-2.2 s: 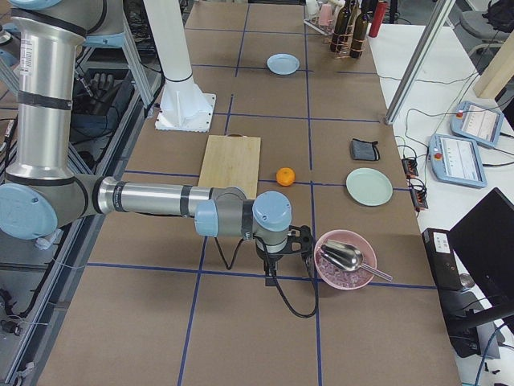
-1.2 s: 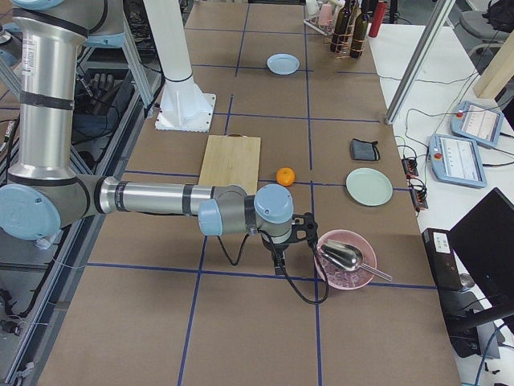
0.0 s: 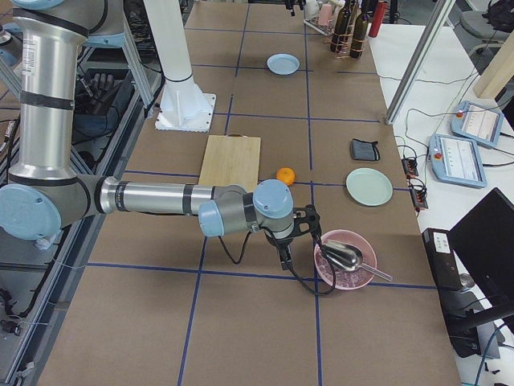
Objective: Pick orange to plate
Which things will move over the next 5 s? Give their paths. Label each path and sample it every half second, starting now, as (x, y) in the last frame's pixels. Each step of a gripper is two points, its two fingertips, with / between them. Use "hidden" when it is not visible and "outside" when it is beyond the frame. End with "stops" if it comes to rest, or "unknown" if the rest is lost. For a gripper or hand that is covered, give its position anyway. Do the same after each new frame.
light blue plate: (283, 64) (283, 64) (283, 64) (283, 64) (283, 64) (283, 64) (285, 66) (289, 68) (291, 80) (290, 107) (288, 114)
right gripper: (292, 16)/(302, 10) (291, 38)/(296, 33) (288, 50)/(291, 45) (287, 53)/(288, 49) (285, 57)/(286, 53) (285, 58)/(285, 55) (288, 59)/(288, 57) (292, 61)/(292, 58) (293, 72)/(293, 69) (291, 97)/(291, 95) (290, 103)/(290, 101)

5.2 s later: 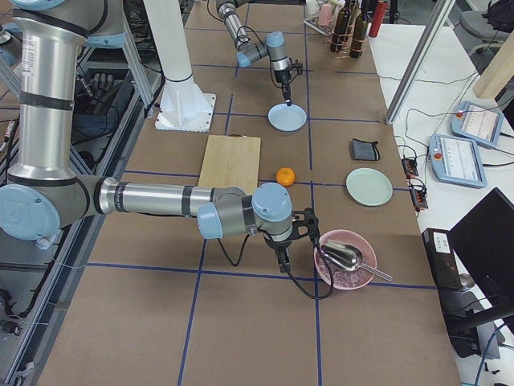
orange: (285, 176) hidden hidden hidden hidden (285, 176) (285, 176) (285, 176) (286, 172) (289, 166) (291, 159)
left gripper: (285, 272)/(284, 261) (295, 258)/(294, 248) (305, 244)/(303, 234) (309, 224)/(308, 214) (310, 196)/(308, 187) (308, 179)/(306, 170) (300, 179)/(298, 170) (293, 179)/(291, 171) (291, 176)/(288, 168) (291, 171)/(289, 162) (292, 164)/(290, 156)
right gripper: (289, 106)/(289, 104) (295, 72)/(297, 69) (300, 37)/(304, 33) outside outside outside outside outside outside outside outside

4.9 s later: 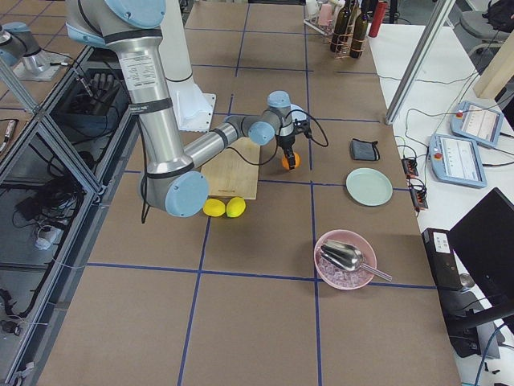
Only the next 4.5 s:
orange: (291, 161) (290, 145) (290, 130) (290, 114) stops
left gripper: (292, 166)/(290, 158) (291, 151)/(289, 142) (290, 135)/(289, 127) (288, 119)/(288, 111) (305, 146)/(307, 139) (322, 174)/(325, 167) (338, 202)/(344, 194) (322, 228)/(326, 220) (305, 255)/(306, 245) (288, 282)/(287, 270)

